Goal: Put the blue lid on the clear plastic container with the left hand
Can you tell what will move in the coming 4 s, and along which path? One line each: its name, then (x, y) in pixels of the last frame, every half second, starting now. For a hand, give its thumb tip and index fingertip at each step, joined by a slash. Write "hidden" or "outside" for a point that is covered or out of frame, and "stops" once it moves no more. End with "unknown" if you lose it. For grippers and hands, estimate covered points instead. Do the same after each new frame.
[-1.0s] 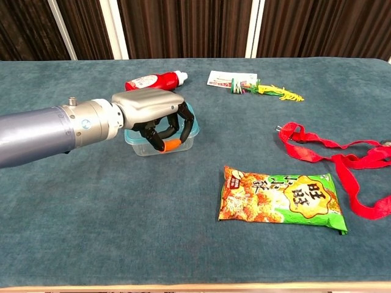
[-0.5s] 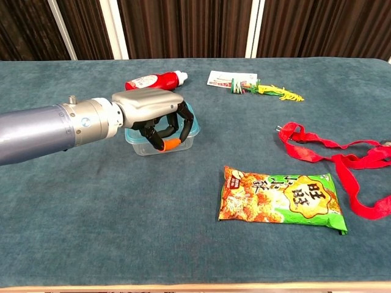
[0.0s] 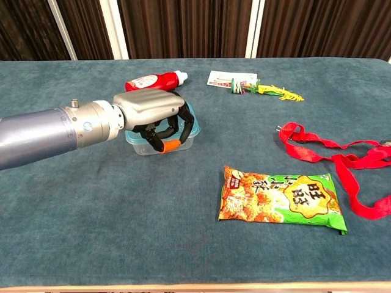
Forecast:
five-fingered robot hand: (179, 143)/(181, 142) (179, 145)/(181, 144) (178, 146)/(180, 145) (177, 146)/(179, 146) (175, 146)/(177, 146) (161, 134)/(169, 123) (130, 103)/(155, 68) outside outside

